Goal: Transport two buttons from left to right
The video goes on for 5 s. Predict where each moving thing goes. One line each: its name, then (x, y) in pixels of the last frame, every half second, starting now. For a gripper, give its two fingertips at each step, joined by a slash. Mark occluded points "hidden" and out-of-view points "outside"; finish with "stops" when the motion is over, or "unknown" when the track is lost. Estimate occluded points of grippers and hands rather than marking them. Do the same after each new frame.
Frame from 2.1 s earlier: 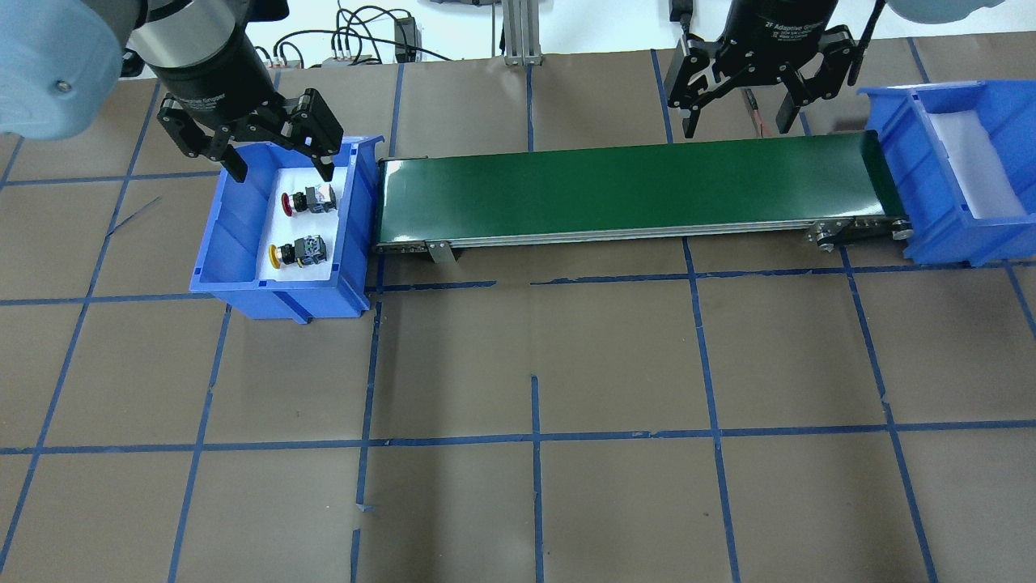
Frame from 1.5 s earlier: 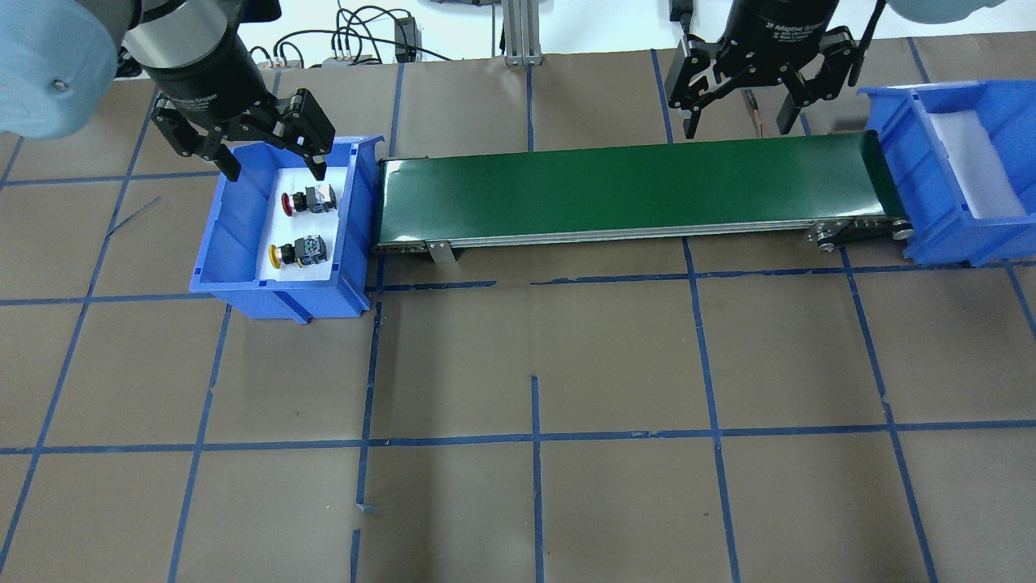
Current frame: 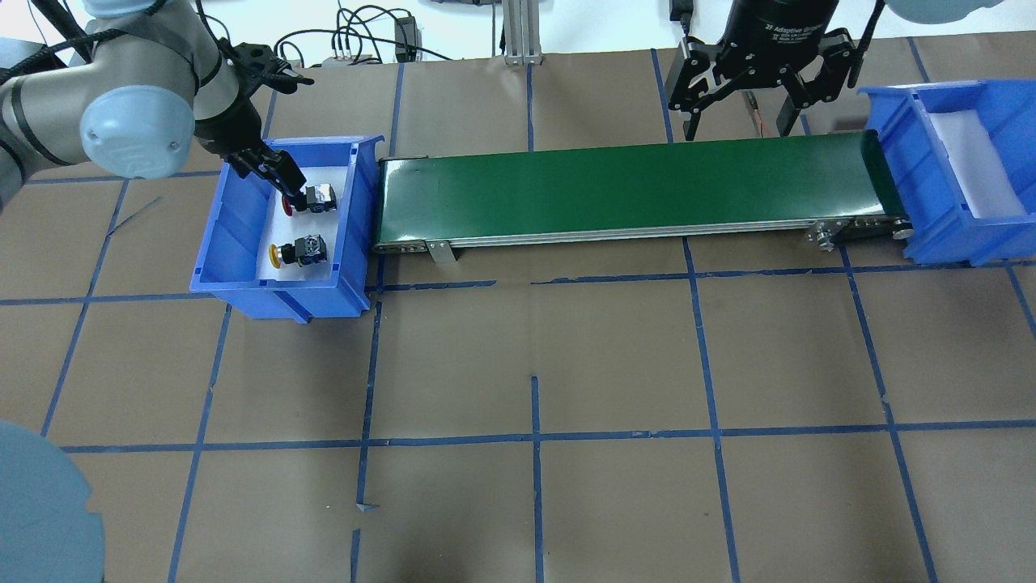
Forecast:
yellow push button: (298, 253) (298, 253) (297, 252) (291, 245) (276, 180) (347, 154) (422, 174) (450, 189) (454, 194) (464, 195) (470, 194)
robot's left gripper: (253, 178)/(296, 205) (271, 216)/(305, 244) (285, 235)/(316, 262) (292, 239)/(311, 257) (276, 182)/(296, 194) (330, 140)/(357, 143) (426, 179)/(453, 177) (442, 190)/(467, 186) (424, 183)/(467, 176) (324, 145)/(385, 140) (274, 146)/(320, 164)

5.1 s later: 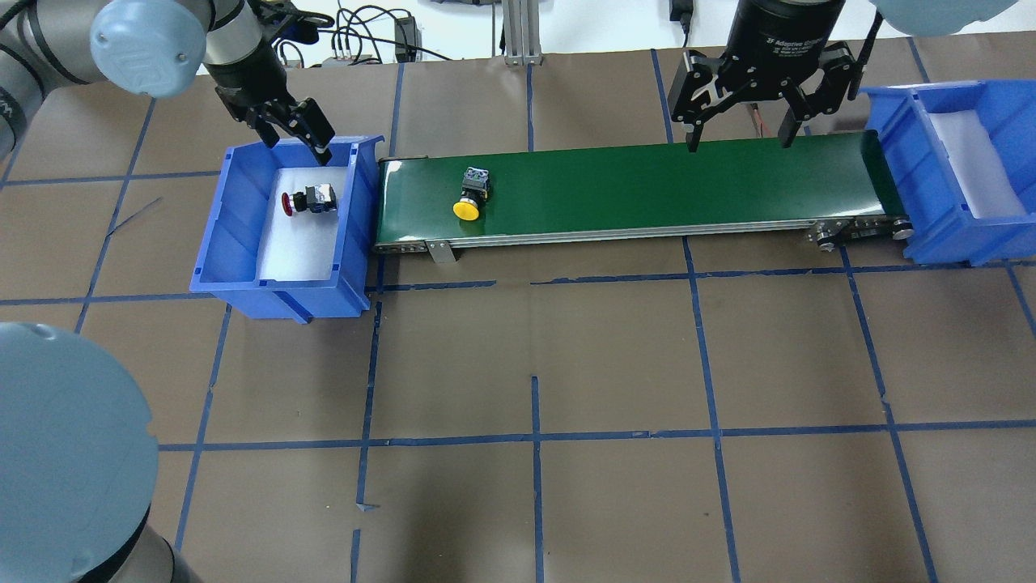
yellow push button: (471, 194) (480, 194) (485, 193) (493, 192) (502, 191) (514, 191) (522, 191) (531, 191) (540, 191) (550, 189) (558, 189)
red push button: (309, 201) (309, 201) (309, 200) (301, 194) (294, 189) (308, 161) (377, 164) (404, 175) (411, 187) (419, 198) (427, 197)
robot's left gripper: (271, 148)/(313, 169) (284, 163)/(304, 197) (309, 180)/(321, 216) (313, 190)/(323, 216) (286, 166)/(300, 180) (288, 145)/(313, 149) (368, 154)/(395, 155) (399, 170)/(423, 170) (399, 185)/(425, 185) (385, 180)/(433, 180) (344, 140)/(413, 140)

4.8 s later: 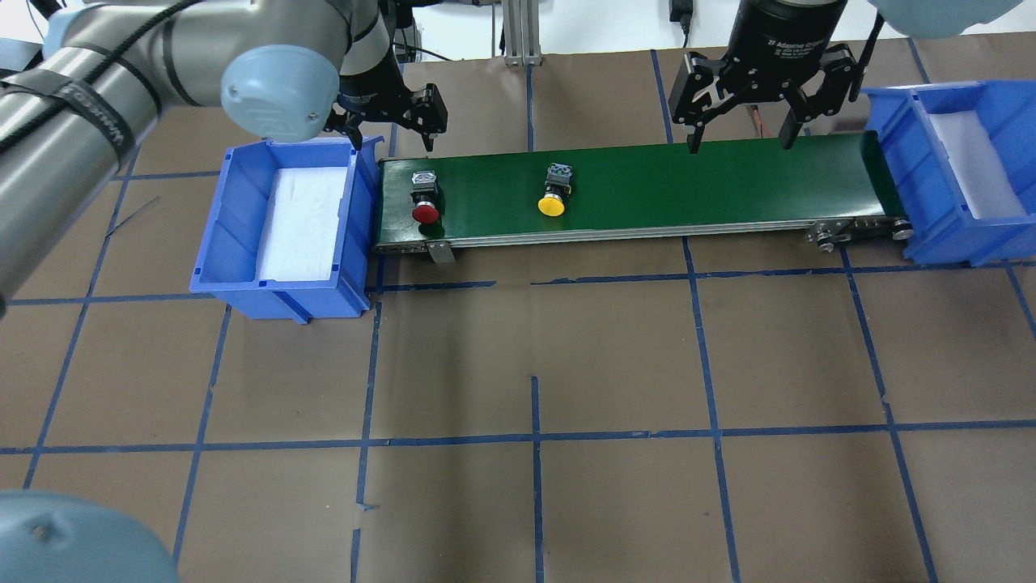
yellow push button: (555, 189) (562, 189) (569, 188) (579, 188) (592, 187) (602, 186) (610, 186) (619, 186) (628, 186) (638, 185) (647, 185)
red push button: (424, 198) (431, 197) (438, 196) (449, 195) (461, 194) (471, 194) (479, 194) (488, 194) (497, 194) (506, 193) (515, 193)
robot's left gripper: (365, 148)/(428, 148) (314, 158)/(390, 158) (302, 180)/(377, 181) (298, 176)/(374, 177) stops
robot's right gripper: (696, 146)/(781, 143) (696, 147)/(781, 143) (696, 147)/(781, 143) (696, 146)/(781, 142) (698, 146)/(783, 142) (706, 152)/(790, 149) (719, 148)/(802, 147) (719, 120)/(798, 120) (687, 114)/(754, 113) (656, 123)/(714, 121) (637, 146)/(696, 144)

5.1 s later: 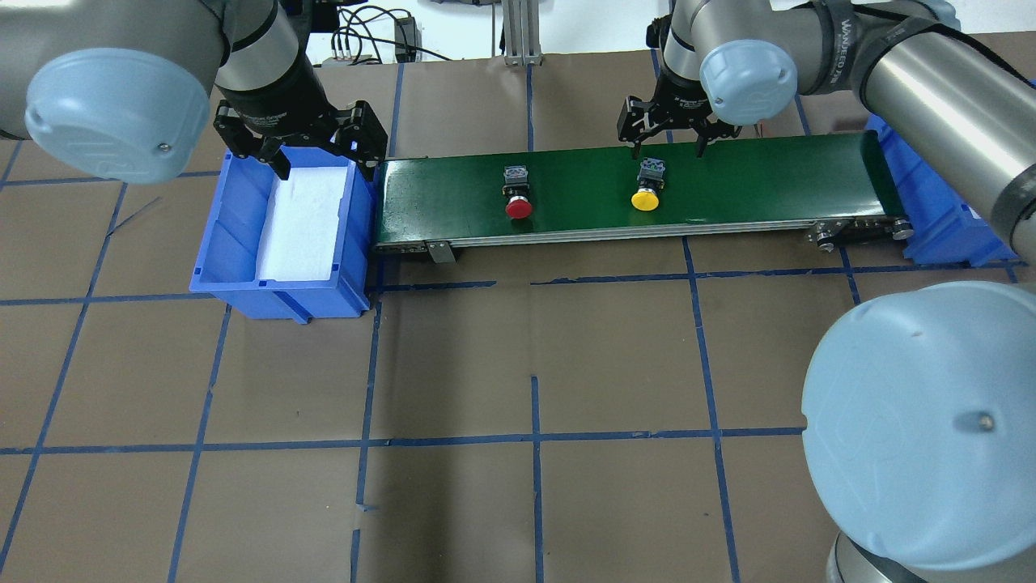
yellow push button: (649, 185) (658, 184) (666, 183) (678, 178) (694, 168) (729, 132) (875, 91) (977, 92) (994, 110) (993, 137) (974, 179)
red push button: (516, 193) (525, 191) (535, 191) (544, 191) (552, 190) (559, 189) (569, 189) (578, 188) (584, 188) (594, 188) (603, 188)
robot's right gripper: (638, 152)/(696, 150) (643, 166)/(700, 165) (644, 167)/(701, 168) (653, 175)/(701, 175) (680, 173)/(704, 170) (728, 118)/(755, 111) (860, 85)/(888, 74) (972, 80)/(998, 67) (983, 107)/(1007, 95) (984, 136)/(1007, 125) (981, 144)/(1011, 132)

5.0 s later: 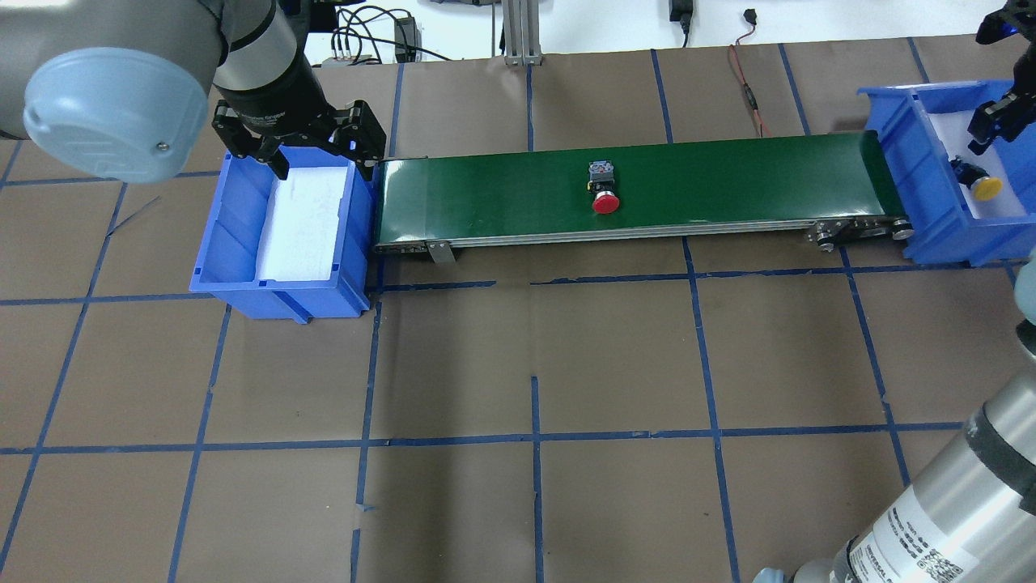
red push button: (602, 188) (612, 186) (621, 186) (629, 186) (637, 185) (646, 185) (655, 185) (661, 183) (674, 176) (702, 151) (792, 119)
robot's right gripper: (981, 146)/(1007, 135) (980, 98)/outside (861, 71)/(924, 42) (739, 99)/(802, 75) (685, 141)/(746, 127) (651, 154)/(710, 144) (643, 158)/(700, 153) (640, 162)/(696, 158) (651, 173)/(687, 170) (678, 152)/(704, 149) (753, 108)/(781, 102)

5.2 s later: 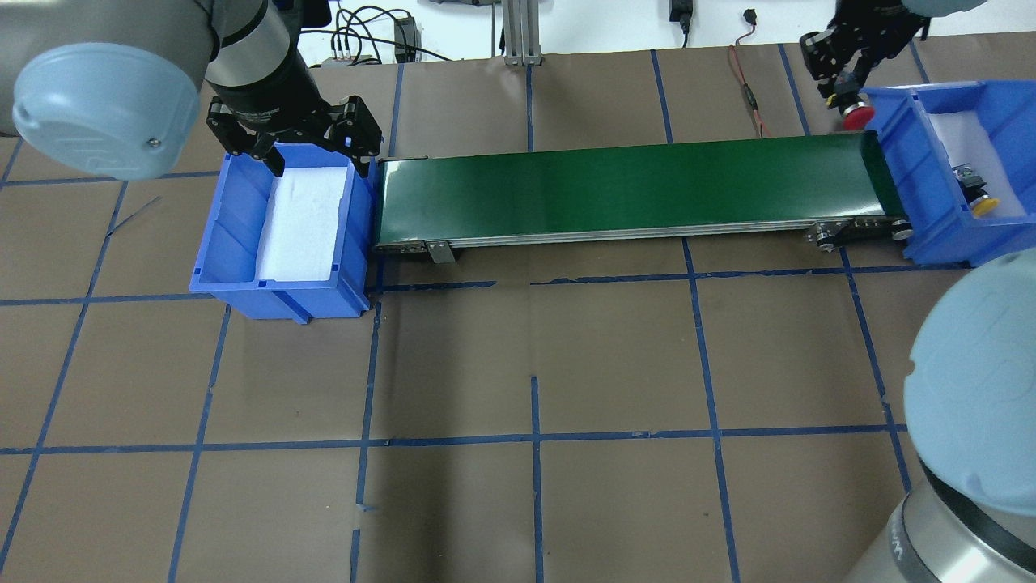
red push button: (850, 102) (930, 89) (986, 83) (987, 106) (972, 123) (957, 132) (952, 137) stops
robot's right gripper: (819, 92)/(848, 83) (929, 66)/(957, 55) (962, 69)/(990, 59) (975, 95)/(1001, 87) (958, 108)/(983, 101) (934, 123)/(958, 117) (938, 131)/(961, 125) (940, 124)/(983, 113) (942, 106)/(999, 92) (900, 77)/(964, 61) (803, 73)/(880, 59)

